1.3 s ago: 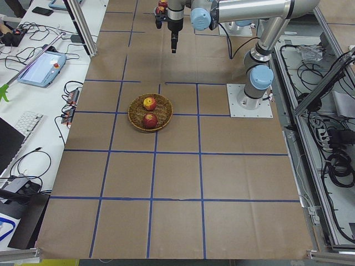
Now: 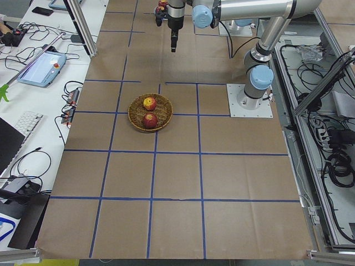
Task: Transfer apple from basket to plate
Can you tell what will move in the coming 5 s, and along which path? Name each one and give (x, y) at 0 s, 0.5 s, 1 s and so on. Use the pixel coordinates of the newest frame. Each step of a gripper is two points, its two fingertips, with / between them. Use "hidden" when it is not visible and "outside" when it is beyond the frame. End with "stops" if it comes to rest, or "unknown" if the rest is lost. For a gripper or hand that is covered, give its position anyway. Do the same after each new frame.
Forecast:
red-yellow apple: (150, 104) (150, 104) (150, 104) (150, 104) (150, 104) (150, 104) (150, 104) (150, 102) (152, 89) (153, 75) (155, 64)
robot's left gripper: (173, 52)/(174, 42) (170, 56)/(171, 46) (158, 72)/(162, 62) (148, 89)/(154, 78) (142, 97)/(148, 87) (144, 106)/(149, 95) (147, 109)/(151, 97) (150, 111)/(153, 99) (149, 112)/(151, 101) (149, 98)/(150, 91) (158, 66)/(158, 60)

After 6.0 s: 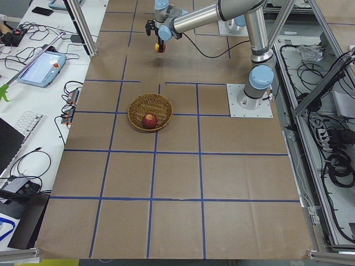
robot's left gripper: (161, 52)/(161, 47) (161, 55)/(161, 50) (161, 56)/(161, 51) (161, 56)/(161, 48) (157, 48)/(157, 39) (161, 43)/(164, 33) (173, 43)/(176, 33) (177, 46)/(179, 36) (176, 47)/(179, 37) (175, 49)/(178, 40) (175, 49)/(178, 40)
robot's right gripper: outside outside outside outside outside outside (166, 8)/(167, 0) (160, 27)/(161, 19) (156, 42)/(158, 34) (157, 53)/(158, 45) (160, 56)/(161, 48)

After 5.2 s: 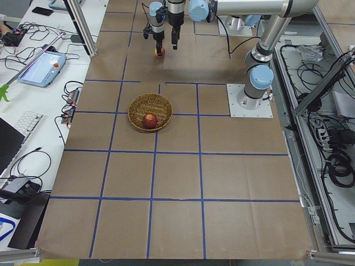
red-yellow apple: (160, 52) (157, 42) (155, 32) (154, 26) hidden hidden hidden (163, 3) stops
robot's right gripper: (161, 56)/(162, 48) (160, 55)/(160, 49) (155, 45)/(156, 40) (156, 22)/(156, 17) (163, 4)/(163, 0) outside (166, 3)/outside (166, 4)/(165, 1) (166, 5)/outside outside outside

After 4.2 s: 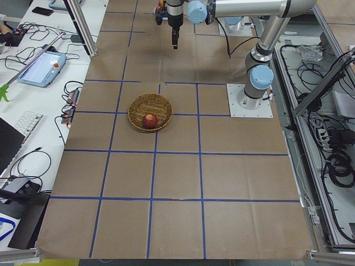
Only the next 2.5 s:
robot's right gripper: (166, 4)/outside outside outside outside stops

